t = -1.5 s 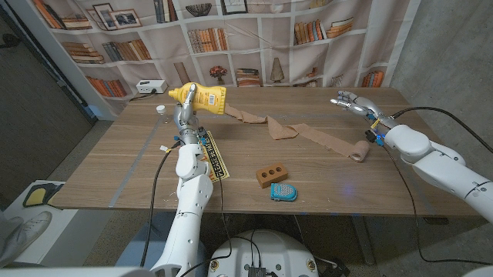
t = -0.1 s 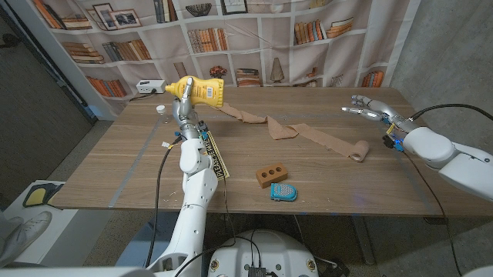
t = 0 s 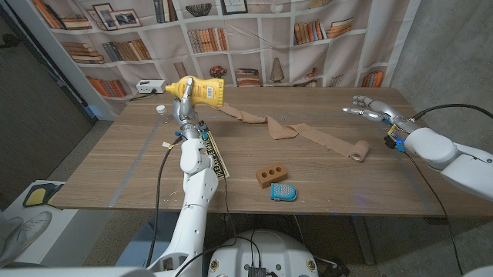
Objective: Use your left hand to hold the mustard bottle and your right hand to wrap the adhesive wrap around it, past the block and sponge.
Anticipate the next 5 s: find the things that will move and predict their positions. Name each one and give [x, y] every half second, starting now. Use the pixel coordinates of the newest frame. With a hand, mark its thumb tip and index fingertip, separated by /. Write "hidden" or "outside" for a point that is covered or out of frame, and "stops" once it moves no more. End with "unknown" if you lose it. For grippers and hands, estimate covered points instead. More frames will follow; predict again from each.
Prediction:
right robot hand: [343, 109]/[353, 99] [345, 114]/[355, 101] [347, 119]/[358, 104] [349, 124]/[360, 106] [350, 127]/[362, 109] [353, 132]/[365, 114] [353, 138]/[367, 120] [354, 143]/[368, 125] [354, 147]/[369, 128] [354, 150]/[369, 130] [354, 153]/[370, 132]

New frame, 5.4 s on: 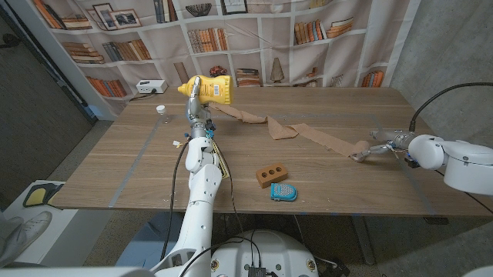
yellow mustard bottle: [207, 89] [207, 90] [207, 90] [207, 91] [208, 91] [209, 91] [210, 91] [210, 89] [212, 86] [215, 84] [223, 82]
left robot hand: [198, 77]/[191, 83] [197, 77]/[191, 84] [197, 78]/[191, 84] [198, 78]/[191, 85] [199, 78]/[192, 85] [200, 78]/[193, 85] [200, 78]/[193, 85] [201, 77]/[194, 83] [202, 74]/[195, 80] [205, 72]/[198, 79] [213, 70]/[207, 76]
right robot hand: [351, 156]/[371, 134] [350, 156]/[369, 137] [350, 156]/[367, 139] [352, 156]/[367, 140] [353, 156]/[366, 140] [354, 152]/[367, 137] [354, 143]/[370, 130] [352, 132]/[369, 118] [350, 121]/[366, 108] [346, 115]/[362, 101] [342, 107]/[357, 92]

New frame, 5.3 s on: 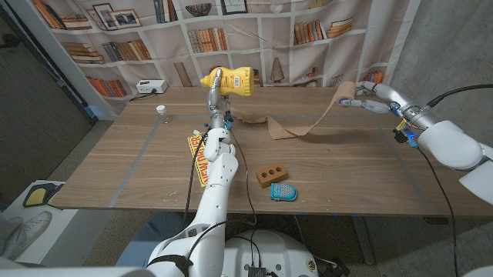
yellow mustard bottle: [229, 81] [236, 78] [243, 78] [249, 78] [255, 80] [260, 79] [269, 80] [276, 82] [283, 83] [288, 85] [290, 87]
tan adhesive wrap: [295, 121] [293, 119] [293, 116] [292, 114] [291, 111] [289, 109] [287, 107] [286, 104] [285, 101] [285, 98] [285, 94]
left robot hand: [220, 69]/[213, 75] [227, 67]/[220, 74] [234, 65]/[226, 72] [241, 66]/[232, 73] [247, 67]/[238, 74] [254, 66]/[243, 73] [262, 67]/[252, 74] [270, 69]/[259, 75] [277, 70]/[265, 76] [283, 72]/[270, 78] [284, 73]/[272, 79]
right robot hand: [340, 102]/[354, 85] [336, 98]/[351, 80] [334, 94]/[348, 75] [332, 89]/[345, 70] [327, 85]/[341, 66] [324, 82]/[337, 63] [319, 78]/[332, 59] [317, 74]/[329, 54] [315, 69]/[327, 48] [311, 64]/[323, 42] [309, 57]/[321, 36]

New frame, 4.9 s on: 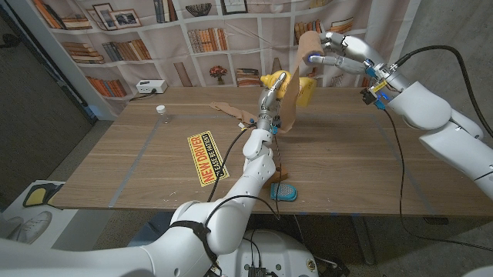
yellow mustard bottle: [290, 87] [290, 88] [290, 89] [293, 91] [289, 93] [286, 93] [285, 92] [284, 92] [283, 89] [280, 85] [275, 79]
tan adhesive wrap: [285, 95] [286, 92] [287, 87] [290, 83] [290, 80] [290, 79] [290, 79] [289, 79] [288, 80] [286, 81] [281, 81]
left robot hand: [284, 73]/[272, 79] [285, 74]/[272, 80] [285, 75]/[273, 82] [287, 78]/[274, 83] [283, 79]/[270, 85] [279, 79]/[267, 85] [278, 78]/[266, 84] [278, 78]/[265, 83] [276, 75]/[264, 81] [272, 71]/[261, 77] [267, 65]/[257, 72]
right robot hand: [309, 58]/[320, 37] [311, 52]/[324, 32] [319, 42]/[331, 24] [326, 34]/[339, 19] [333, 31]/[346, 17] [338, 30]/[350, 18] [338, 33]/[350, 22] [337, 36]/[350, 26] [337, 43]/[350, 35] [337, 53]/[349, 47] [333, 66]/[344, 60]

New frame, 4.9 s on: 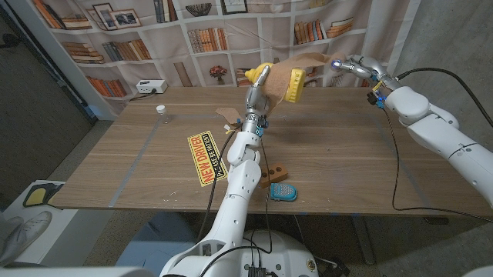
yellow mustard bottle: [277, 80] [271, 75] [269, 71] [267, 68] [264, 68] [261, 68] [258, 67] [257, 67] [258, 69] [260, 71] [262, 74]
tan adhesive wrap: [282, 81] [277, 82] [275, 83] [273, 84] [271, 86] [269, 87] [267, 87] stops
left robot hand: [268, 66]/[258, 72] [262, 61]/[253, 68] [259, 57]/[251, 65] [257, 54]/[249, 63] [254, 54]/[246, 63] [251, 54]/[243, 63] [249, 53]/[241, 63] [249, 54]/[240, 63] [251, 55]/[241, 64] [254, 58]/[243, 66] [255, 61]/[245, 68]
right robot hand: [334, 64]/[345, 58] [329, 75]/[341, 70] [325, 86]/[336, 80] [319, 98]/[330, 91] [313, 104]/[324, 95] [307, 107]/[317, 96] [301, 109]/[310, 97] [296, 110]/[305, 98] [294, 110]/[302, 97] [292, 109]/[299, 96] [291, 107]/[297, 92]

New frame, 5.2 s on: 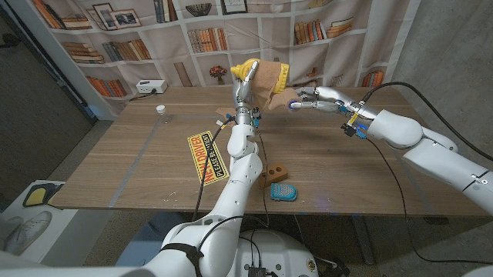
yellow mustard bottle: [262, 75] [263, 77] [263, 78] [263, 80] [264, 80] [264, 80] [264, 81] [265, 82] stops
left robot hand: [256, 62]/[245, 69] [257, 64]/[246, 71] [258, 65]/[246, 72] [260, 66]/[247, 73] [261, 67]/[248, 74] [262, 67]/[248, 74] [261, 68]/[248, 75] [262, 69]/[249, 76] stops
right robot hand: [290, 105]/[297, 91] [293, 98]/[300, 84] [296, 92]/[302, 78] [294, 89]/[300, 75] [293, 87]/[300, 72] [292, 85]/[299, 70] [294, 83]/[302, 69] [293, 82]/[301, 67] [291, 80]/[300, 64] [289, 80]/[297, 64] [287, 79]/[296, 63]

